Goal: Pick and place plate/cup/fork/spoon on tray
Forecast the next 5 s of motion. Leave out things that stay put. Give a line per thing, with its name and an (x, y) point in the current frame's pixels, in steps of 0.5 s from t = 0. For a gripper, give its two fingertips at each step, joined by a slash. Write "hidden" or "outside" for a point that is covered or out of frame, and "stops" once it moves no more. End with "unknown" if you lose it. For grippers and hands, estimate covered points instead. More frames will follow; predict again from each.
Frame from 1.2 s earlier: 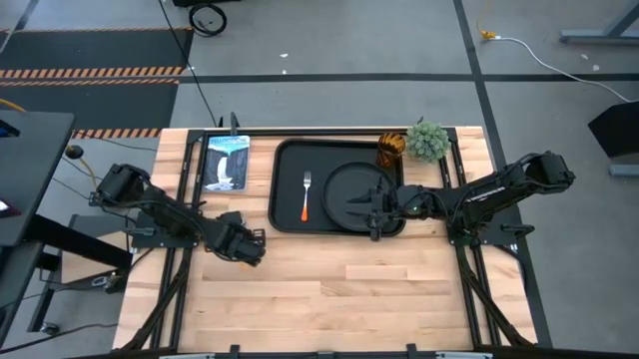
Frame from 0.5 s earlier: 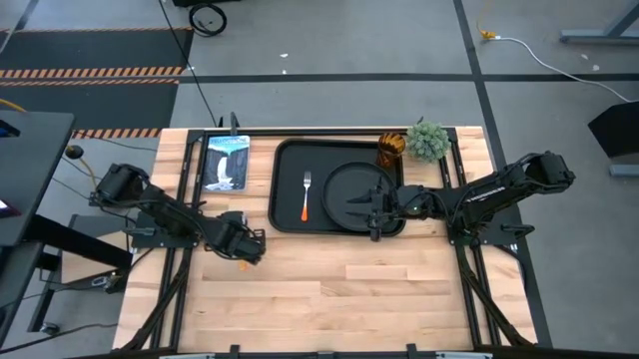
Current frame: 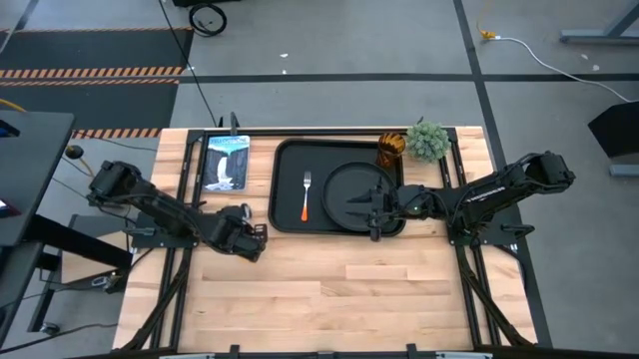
spoon with yellow-orange handle: (244, 232) (267, 199) (282, 194) (290, 191) stops
robot's left gripper: (245, 233)/(248, 233) (267, 200)/(270, 200) (287, 193)/(290, 193) (290, 191)/(293, 191) (289, 190)/(296, 192) (289, 191)/(294, 197) (292, 179)/(296, 187) (280, 184)/(284, 193) (265, 196)/(266, 204) (251, 197)/(251, 205) (243, 198)/(244, 206)
robot's right gripper: (345, 213)/(346, 203) (345, 214)/(345, 204) (345, 216)/(345, 206) (345, 216)/(345, 206) (345, 216)/(344, 206) (348, 200)/(349, 192) (373, 187)/(373, 180) (374, 189)/(374, 182) (379, 180)/(379, 176) (381, 172)/(381, 170) (381, 172)/(381, 170)

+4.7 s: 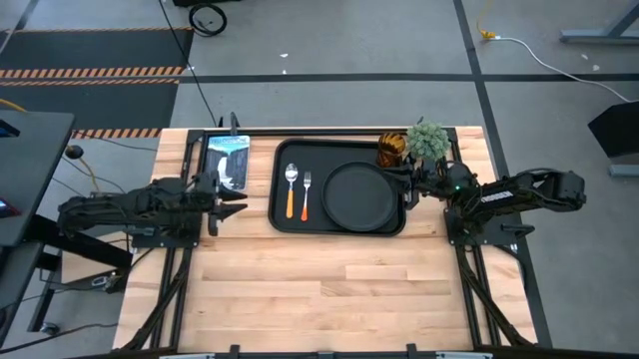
robot's left gripper: (247, 196)/(247, 205) (243, 198)/(243, 207) (248, 206)/(248, 215) (250, 212)/(248, 221) (250, 221)/(248, 230) (251, 221)/(248, 229) (251, 221)/(248, 229) (250, 216)/(248, 224) (246, 212)/(243, 221) stops

